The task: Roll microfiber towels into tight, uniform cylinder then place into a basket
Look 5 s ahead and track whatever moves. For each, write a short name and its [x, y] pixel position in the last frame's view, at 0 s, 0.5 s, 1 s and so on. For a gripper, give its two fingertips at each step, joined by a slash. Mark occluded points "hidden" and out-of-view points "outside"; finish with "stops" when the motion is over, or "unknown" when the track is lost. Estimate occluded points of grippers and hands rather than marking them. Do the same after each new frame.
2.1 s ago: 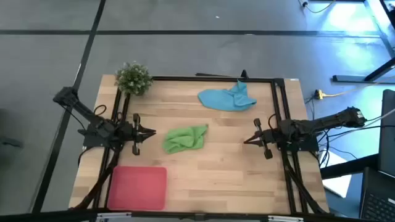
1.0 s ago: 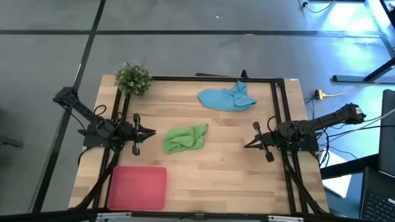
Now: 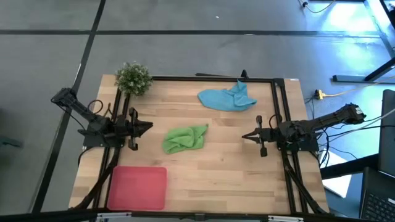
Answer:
robot's left gripper: [153, 124]/[153, 125] [157, 115]/[158, 116] [167, 115]/[167, 116] [168, 114]/[168, 115] [174, 119]/[174, 119] [179, 135]/[179, 136] [181, 135]/[181, 139] [186, 142]/[186, 146] stops
robot's right gripper: [242, 137]/[242, 137] [243, 126]/[243, 126] [248, 116]/[248, 115] [248, 115]/[248, 114] [250, 111]/[250, 110] [250, 113]/[250, 112] [251, 114]/[252, 113] stops

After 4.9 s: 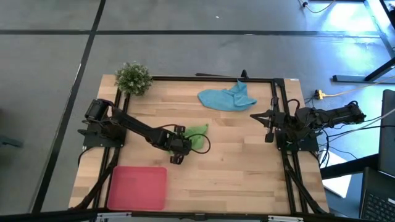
green microfiber towel: [185, 138] [185, 138] [187, 138] [193, 137] [194, 137] [193, 136] [191, 134] [190, 131] [189, 129] [189, 128] [189, 126]
robot's left gripper: [187, 143]/[186, 147] [187, 144]/[187, 146] [198, 143]/[198, 143] [195, 134]/[195, 134] [171, 137]/[171, 137] [168, 132]/[168, 132] [168, 123]/[168, 123] [171, 108]/[171, 108] [174, 107]/[174, 107] [170, 105]/[170, 105] [175, 105]/[175, 105]
robot's right gripper: [250, 116]/[250, 116] [250, 116]/[250, 116] [250, 116]/[250, 116] [250, 117]/[250, 116] [250, 116]/[250, 116] [244, 114]/[244, 113] [226, 114]/[227, 113] [202, 117]/[202, 111] [184, 119]/[185, 114] [182, 113]/[184, 108] [180, 113]/[182, 109]

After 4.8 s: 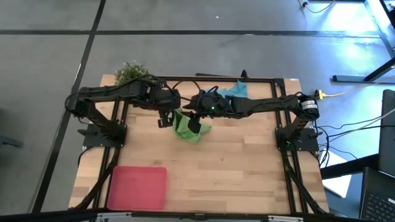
green microfiber towel: [189, 126] [188, 125] [187, 122] [185, 119] [184, 117] [181, 112] [179, 111] [179, 109] [179, 108] [180, 107] [184, 96]
robot's left gripper: [172, 106]/[172, 106] [173, 104]/[173, 104] [172, 100]/[172, 100] [175, 100]/[175, 100] [174, 98]/[174, 98] [171, 93]/[171, 93] [169, 92]/[169, 92] [166, 88]/[166, 88] [166, 88]/[166, 88] [161, 86]/[161, 86] [160, 70]/[160, 70]
robot's right gripper: [181, 112]/[183, 107] [182, 112]/[184, 107] [183, 108]/[186, 104] [179, 110]/[182, 105] [184, 108]/[187, 103] [187, 106]/[190, 102] [191, 107]/[194, 103] [196, 109]/[199, 105] [200, 110]/[202, 107] [204, 105]/[204, 105] [205, 78]/[205, 77]

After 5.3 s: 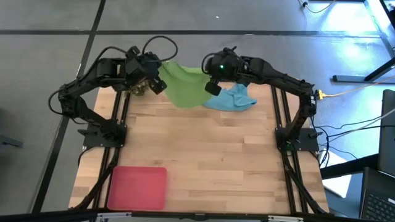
green microfiber towel: [186, 84] [189, 99] [188, 117] [188, 122] [188, 121] [189, 118] [189, 118] [189, 118] [189, 119] [188, 121] [187, 122]
robot's left gripper: [159, 66]/[159, 66] [165, 99]/[165, 99] [162, 134]/[162, 134] [163, 142]/[163, 142] [161, 127]/[161, 127] [163, 118]/[163, 118] [162, 113]/[162, 113] [163, 107]/[165, 109] [167, 121]/[169, 124] [162, 126]/[165, 128] [166, 141]/[168, 143]
robot's right gripper: [209, 70]/[209, 70] [215, 97]/[215, 97] [216, 127]/[216, 127] [214, 131]/[214, 130] [212, 114]/[212, 114] [212, 109]/[212, 109] [211, 108]/[212, 105] [210, 113]/[212, 107] [209, 131]/[210, 125] [211, 127]/[213, 122] [208, 118]/[211, 113]

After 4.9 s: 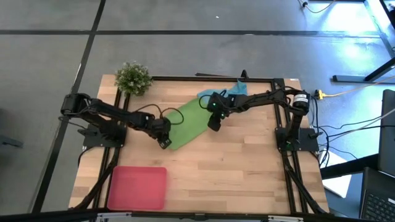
robot's left gripper: [164, 139]/[166, 141] [162, 129]/[164, 132] [159, 130]/[161, 133] [164, 141]/[166, 143] [166, 141]/[168, 143] [164, 136]/[166, 138] [162, 133]/[163, 136] stops
robot's right gripper: [209, 120]/[211, 115] [204, 124]/[206, 118] [204, 130]/[206, 125] [201, 123]/[203, 118] [198, 117]/[199, 112] [203, 134]/[201, 128] [206, 147]/[202, 141] [195, 154]/[191, 147] [194, 155]/[191, 149] [192, 150]/[192, 149] [189, 142]/[189, 142]

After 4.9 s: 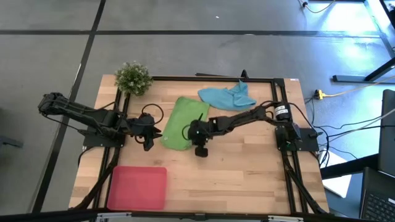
green microfiber towel: [185, 123] [183, 118] [186, 114] [188, 111] [191, 110] [192, 110] [192, 110] [192, 110] [192, 116] [192, 125] [191, 129]
robot's left gripper: [161, 133]/[162, 136] [161, 133]/[162, 136] [161, 132]/[162, 136] [161, 132]/[162, 135] [161, 130]/[162, 134] [162, 129]/[163, 132] [163, 127]/[164, 130] [171, 115]/[173, 118] [177, 112]/[179, 114] [179, 114]/[180, 116] [181, 124]/[182, 127]
robot's right gripper: [192, 144]/[192, 144] [183, 128]/[183, 128] [190, 112]/[190, 112] [195, 104]/[195, 104] [205, 103]/[205, 103] [208, 105]/[209, 104] [204, 102]/[207, 100] [202, 116]/[204, 113] [200, 120]/[202, 116] [206, 134]/[207, 131] [204, 138]/[204, 134]

